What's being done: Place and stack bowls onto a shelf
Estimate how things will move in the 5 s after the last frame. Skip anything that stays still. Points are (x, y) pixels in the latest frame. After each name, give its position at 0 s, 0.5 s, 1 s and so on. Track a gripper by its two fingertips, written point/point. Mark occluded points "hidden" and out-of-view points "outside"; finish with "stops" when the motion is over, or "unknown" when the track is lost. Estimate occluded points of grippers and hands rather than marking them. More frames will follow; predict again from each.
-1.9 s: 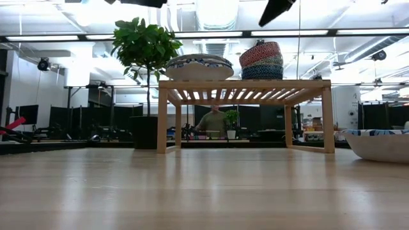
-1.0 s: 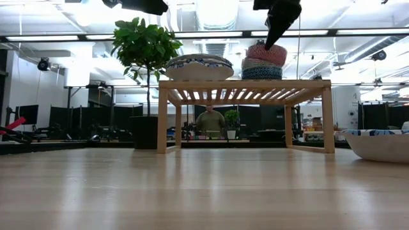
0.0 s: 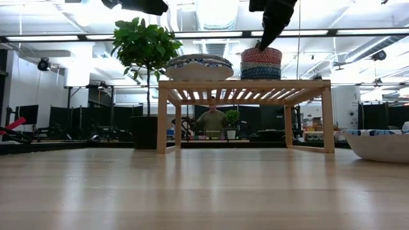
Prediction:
white shallow bowl with blue rim: (391, 146) (391, 146) (391, 146) (391, 146) (391, 146) (391, 146) (388, 142) (345, 107) (260, 42) (202, 7) (203, 24)
robot's left gripper: (161, 13)/(165, 10) (151, 22)/(154, 15) (129, 58)/(134, 53) (132, 54)/(136, 51) (133, 55)/(136, 51) (131, 58)/(135, 55) stops
robot's right gripper: (261, 49)/(261, 49) (272, 23)/(272, 26) (296, 4)/(294, 10) (352, 41)/(353, 47) (386, 113)/(384, 113) (399, 115)/(398, 116) (393, 144)/(392, 141) (372, 108)/(372, 108) outside outside (219, 26)/(219, 26)

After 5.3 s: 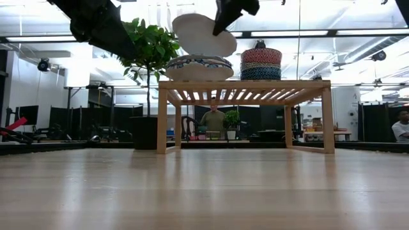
white shallow bowl with blue rim: (204, 36) (197, 46) (197, 51) (198, 56) (198, 61) stops
robot's left gripper: (131, 58)/(135, 55) (131, 58)/(135, 55) (131, 58)/(135, 55) (131, 58)/(135, 55) (131, 58)/(135, 55) (129, 61)/(132, 57) (98, 80)/(98, 71) outside outside outside outside
robot's right gripper: (218, 34)/(218, 34) (210, 44)/(210, 44) (209, 43)/(209, 42) (212, 44)/(211, 41) (233, 35)/(232, 35) outside/(234, 2) outside outside outside outside outside

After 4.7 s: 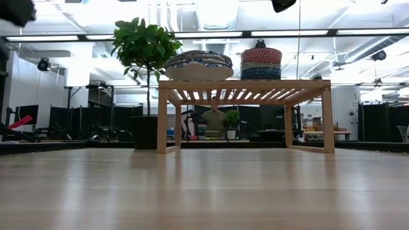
teal bowl with orange interior: hidden (96, 33) (151, 28) (206, 23) (252, 19) (259, 23) (261, 33) (261, 43) (259, 51) stops
robot's left gripper: outside (80, 55)/(80, 55) (176, 20)/(176, 20) (212, 17)/(212, 17) (236, 17)/(236, 17) (241, 23)/(241, 23) (243, 30)/(243, 30) (244, 33)/(245, 33) (245, 34)/(246, 33) outside (217, 1)/(217, 1)

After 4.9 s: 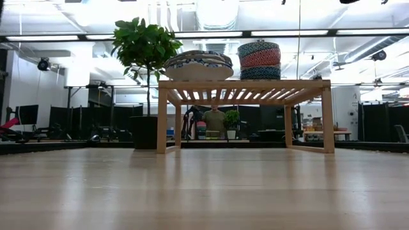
robot's left gripper: outside outside outside (113, 24)/(113, 24) (106, 42)/(106, 42) (107, 50)/(107, 50) stops
robot's right gripper: outside outside outside (339, 6)/(332, 12) (329, 43)/(323, 47) (327, 54)/(322, 57) (322, 61)/(319, 64) stops

